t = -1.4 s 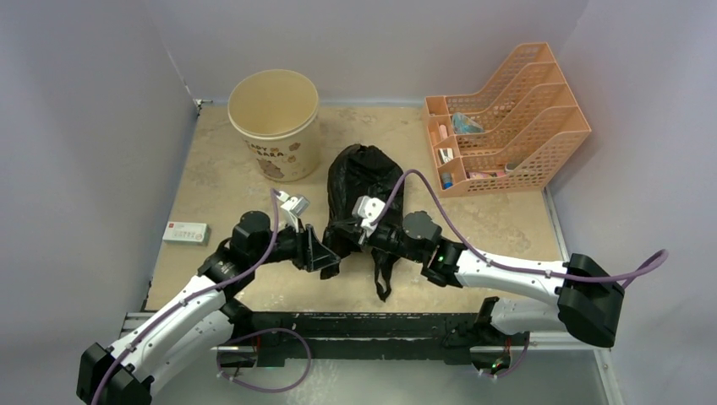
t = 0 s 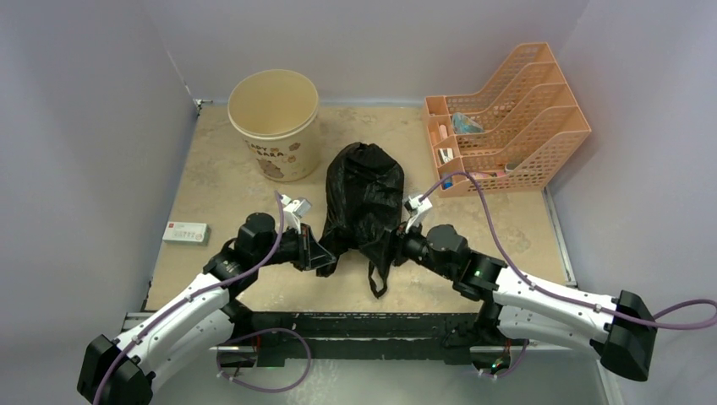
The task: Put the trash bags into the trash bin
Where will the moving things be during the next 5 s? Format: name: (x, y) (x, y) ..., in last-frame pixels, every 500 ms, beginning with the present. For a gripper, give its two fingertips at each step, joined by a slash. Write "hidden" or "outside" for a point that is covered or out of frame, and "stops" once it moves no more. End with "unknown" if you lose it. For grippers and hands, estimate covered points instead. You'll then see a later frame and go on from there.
black trash bag: (364, 205) (364, 204) (363, 204) (363, 204) (363, 204) (364, 206) (362, 200) (359, 192) (359, 179) (377, 144) (383, 132)
robot's left gripper: (335, 258)/(335, 258) (334, 258)/(334, 258) (333, 259)/(334, 259) (333, 259)/(334, 260) (332, 259)/(332, 259) (330, 259)/(331, 259) (326, 257)/(327, 258) (322, 246)/(323, 246) (336, 245)/(337, 245) (328, 138)/(330, 139) (340, 240)/(341, 241)
robot's right gripper: (360, 247)/(379, 236) (369, 286)/(380, 281) (363, 292)/(370, 287) (359, 288)/(368, 282) (358, 288)/(369, 282) (358, 296)/(367, 292) (369, 268)/(369, 268) (384, 218)/(384, 218) (385, 210)/(385, 210) (459, 114)/(459, 114) (417, 207)/(417, 207)

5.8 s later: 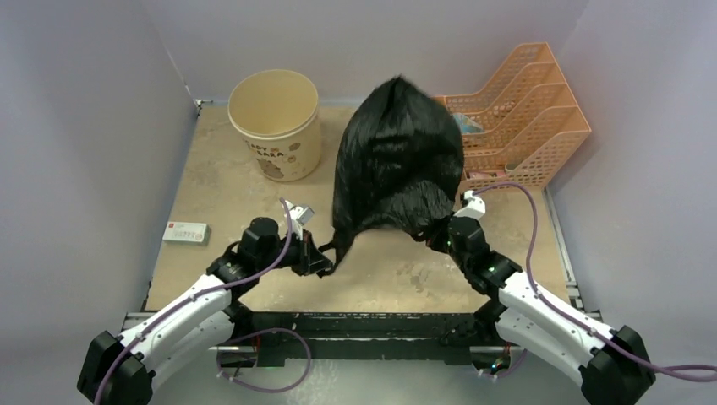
black trash bag: (398, 164) (381, 175) (378, 180) (399, 193) (396, 179) (391, 145) (386, 133) (382, 150) (383, 167) (384, 176) (382, 176)
robot's left gripper: (331, 260)/(332, 260) (328, 177)/(329, 179) (341, 203)/(342, 203) (335, 248)/(336, 248) (332, 145)/(333, 146) (355, 106)/(356, 106) (345, 116)/(346, 117) (354, 198)/(354, 198) (363, 230)/(364, 231) (367, 237)/(367, 238) (370, 243)/(371, 244)
robot's right gripper: (424, 226)/(424, 226) (469, 141)/(469, 141) (436, 158)/(436, 158) (426, 207)/(426, 207) (466, 81)/(466, 81) (397, 57)/(397, 57) (397, 76)/(397, 76) (397, 175)/(398, 175) (377, 222)/(379, 221) (368, 220)/(369, 220) (360, 219)/(360, 219)

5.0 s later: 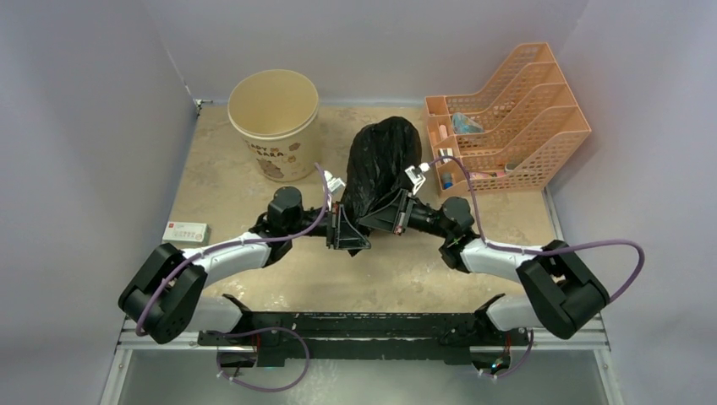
robot's right gripper: (360, 219)/(360, 220) (363, 213)/(363, 213) (370, 208)/(370, 208) (370, 216)/(372, 215) (358, 227)/(360, 225) (357, 217)/(357, 217) (360, 215)/(360, 214) (359, 225)/(361, 223) (362, 226)/(364, 220) (357, 232)/(360, 225) (355, 230)/(357, 226)

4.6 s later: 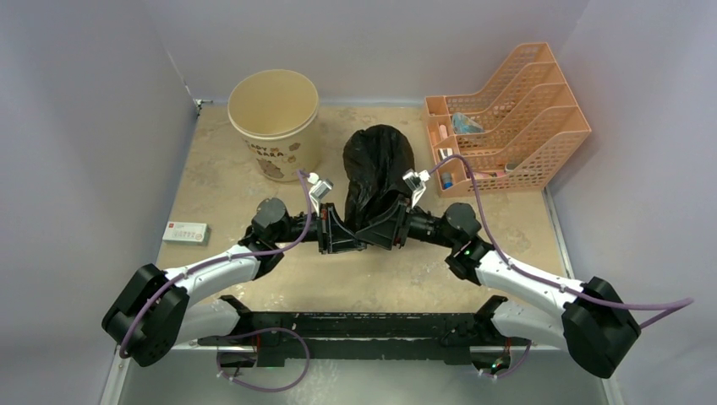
black trash bag: (376, 181) (375, 181) (373, 181) (375, 181) (383, 176) (391, 172) (395, 171) (394, 170) (394, 171) (398, 173) (417, 186)
cream trash bin: (276, 125) (276, 125) (276, 125) (276, 125) (276, 125) (276, 125) (276, 125) (276, 125) (280, 130) (292, 149) (305, 171)
robot's left gripper: (367, 243)/(367, 244) (367, 244)/(367, 245) (367, 244)/(367, 245) (364, 242)/(366, 249) (348, 207)/(361, 222) (282, 180)/(313, 175) (232, 140)/(262, 122) (228, 132)/(250, 116) (238, 133)/(246, 128) (245, 146)/(248, 145) (267, 174)/(270, 173)
robot's right gripper: (356, 233)/(358, 228) (354, 231)/(356, 225) (354, 237)/(355, 231) (359, 223)/(359, 223) (373, 196)/(373, 196) (400, 206)/(400, 206) (391, 199)/(391, 199) (392, 199)/(392, 199) (390, 201)/(390, 201) (397, 195)/(397, 195) (420, 175)/(420, 175)

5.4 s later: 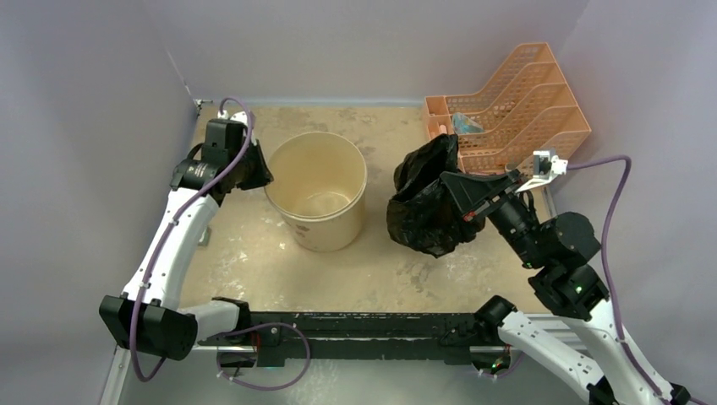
black trash bag: (434, 198) (430, 219) (427, 239) (419, 237) (418, 229) (417, 221) (417, 216) (417, 216) (426, 212) (437, 206) (447, 185)
cream trash bin: (317, 190) (324, 192) (332, 195) stops
robot's left gripper: (269, 178)/(272, 177) (279, 180)/(285, 178) (268, 181)/(296, 177) (293, 209)/(311, 221) (318, 229)/(324, 247) (353, 261)/(362, 280) (359, 265)/(375, 290) (372, 254)/(390, 281) (394, 252)/(399, 259) (413, 228)/(414, 229) (424, 196)/(425, 198)
robot's right gripper: (442, 170)/(442, 170) (425, 187)/(425, 187) (415, 206)/(415, 206) (415, 185)/(415, 185) (421, 176)/(421, 176) (425, 173)/(425, 173) (429, 169)/(429, 169) (426, 171)/(426, 171) (424, 172)/(424, 172) (441, 167)/(441, 167) (474, 165)/(474, 165)

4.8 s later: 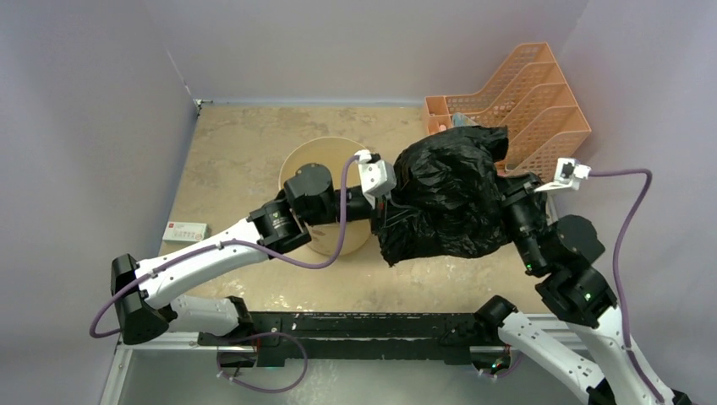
black trash bag: (448, 196) (445, 165) (423, 147) (389, 156) (361, 148) (362, 159) (363, 155) (353, 156) (344, 163) (336, 173) (336, 175)
robot's left gripper: (423, 206)/(424, 207) (405, 160)/(406, 162) (379, 130)/(380, 131) (334, 157)/(335, 158) (307, 158)/(308, 159) (320, 173)/(321, 174) (326, 182)/(333, 188) (300, 178)/(324, 196) (319, 179)/(324, 183) (310, 186)/(322, 194) (316, 191)/(326, 199)
robot's right gripper: (467, 165)/(467, 165) (456, 165)/(456, 165) (435, 165)/(435, 165) (413, 164)/(413, 164) (394, 139)/(394, 139) (386, 141)/(386, 141) (378, 118)/(378, 118) (358, 126)/(358, 126) (335, 138)/(335, 138) (326, 157)/(326, 157) (322, 157)/(322, 157)

